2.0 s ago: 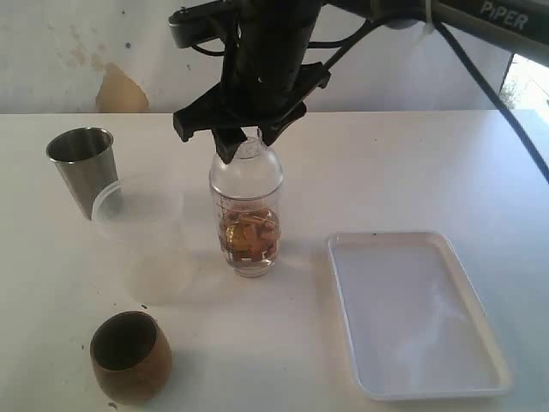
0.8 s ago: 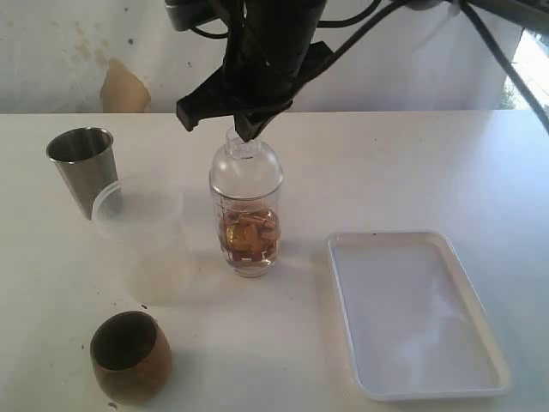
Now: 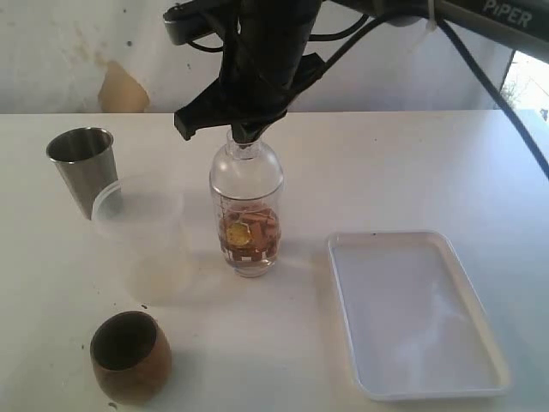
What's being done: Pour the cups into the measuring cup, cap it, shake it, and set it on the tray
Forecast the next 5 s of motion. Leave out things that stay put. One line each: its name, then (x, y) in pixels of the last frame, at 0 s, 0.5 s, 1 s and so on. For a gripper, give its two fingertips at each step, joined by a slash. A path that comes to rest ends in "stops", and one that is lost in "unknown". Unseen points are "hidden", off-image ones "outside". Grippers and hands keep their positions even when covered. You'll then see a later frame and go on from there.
clear measuring shaker with domed lid: (246, 204) (246, 204) (246, 204) (246, 204) (246, 204) (245, 203) (244, 202) (244, 200) (246, 195) (247, 195) (253, 192)
robot's right gripper: (242, 145)/(242, 145) (226, 123)/(249, 112) (211, 94)/(285, 47) (142, 65)/(227, 24) (223, 147)/(301, 100) (239, 226)/(310, 184) (215, 237)/(282, 194) (214, 218)/(280, 185) (211, 204)/(278, 177) (212, 206)/(278, 180) (218, 203)/(273, 180)

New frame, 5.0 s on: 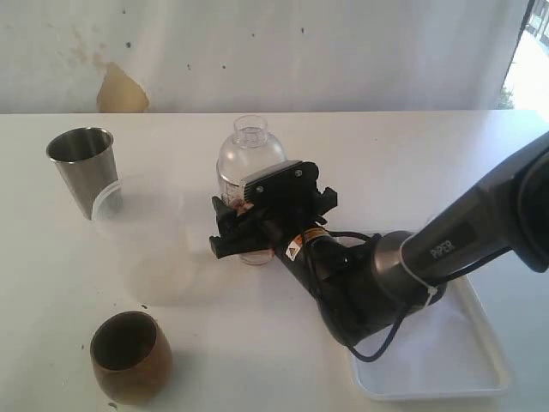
clear measuring shaker with domed lid: (253, 192) (252, 194) (267, 133) (259, 147) (264, 132) (269, 119) (271, 116) (270, 128) (247, 138) (227, 150) (238, 137)
robot's right gripper: (218, 203)/(273, 180) (216, 204)/(271, 180) (211, 170)/(274, 142) (220, 160)/(286, 131) (225, 157)/(291, 122) (214, 145)/(283, 113) (219, 125)/(293, 101) (212, 140)/(284, 109) (216, 173)/(274, 137) (216, 171)/(257, 121) (232, 166)/(261, 108)

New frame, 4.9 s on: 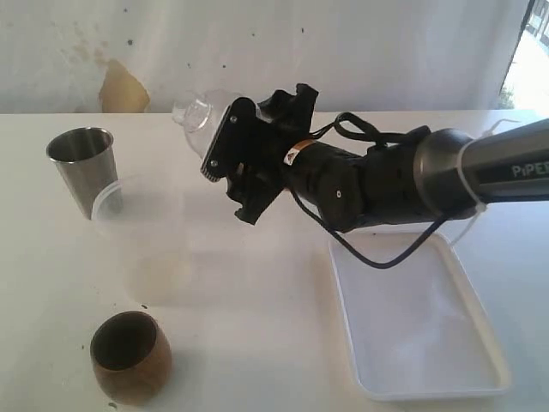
clear measuring shaker with domed lid: (238, 139) (241, 129) (231, 126) (225, 123) (226, 122) (227, 120) (224, 118) (217, 114) (213, 103) (214, 99) (221, 99)
robot's right gripper: (232, 169)/(259, 110) (238, 161)/(261, 101) (224, 158)/(245, 96) (232, 158)/(238, 92) (233, 147)/(235, 81) (235, 145)/(228, 80) (236, 142)/(222, 77) (230, 138)/(209, 74) (226, 121)/(202, 58) (226, 117)/(201, 54) (234, 120)/(216, 55)

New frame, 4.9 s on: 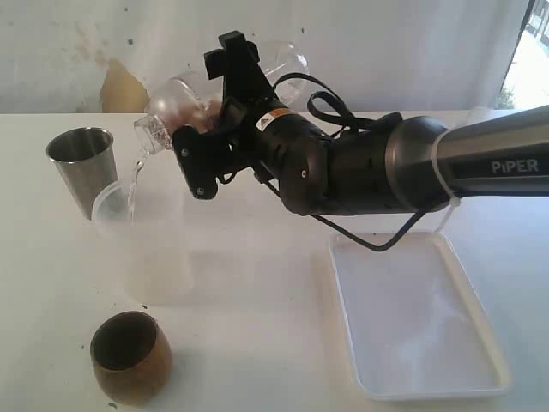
clear measuring shaker with domed lid: (220, 97) (225, 106) (212, 104) (205, 104) (207, 98) (216, 90) (216, 86) (205, 83) (203, 83) (212, 100) (205, 100)
robot's right gripper: (232, 119)/(213, 55) (236, 128)/(215, 67) (220, 116)/(190, 58) (218, 116)/(186, 59) (214, 109)/(181, 54) (228, 104)/(196, 48) (226, 103)/(193, 48) (213, 93)/(173, 43) (212, 89)/(173, 39) (228, 119)/(195, 67) (212, 104)/(175, 55)

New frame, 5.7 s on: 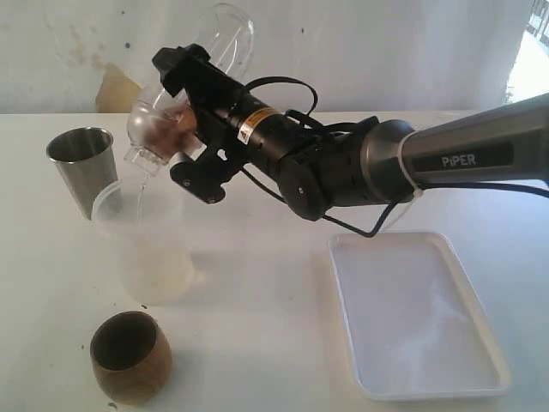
clear measuring shaker with domed lid: (190, 92) (190, 91) (190, 90) (189, 89) (176, 87) (170, 87) (202, 77) (206, 79) (196, 84) (187, 87) (183, 90)
robot's right gripper: (202, 100)/(160, 55) (201, 97)/(159, 52) (201, 96)/(159, 51) (201, 96)/(159, 51) (186, 85)/(140, 44) (178, 88)/(128, 51) (205, 81)/(163, 36) (220, 81)/(179, 38) (203, 86)/(159, 45) (198, 90)/(152, 52) (194, 92)/(147, 56)

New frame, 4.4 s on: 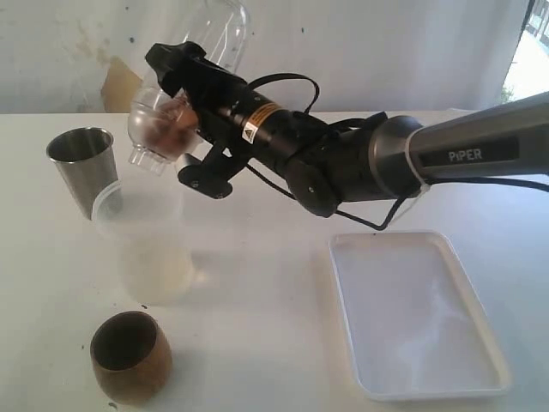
clear measuring shaker with domed lid: (188, 87) (184, 90) (183, 90) (183, 90) (183, 90) (183, 90) (186, 89) (200, 84) (220, 81) (262, 84) (279, 89)
robot's right gripper: (199, 90)/(154, 50) (194, 92)/(147, 56) (194, 92)/(147, 56) (194, 92)/(147, 56) (194, 92)/(147, 56) (194, 92)/(147, 56) (193, 91)/(145, 55) (191, 93)/(146, 53) (226, 114)/(264, 62) (236, 103)/(299, 87) (226, 101)/(292, 77)

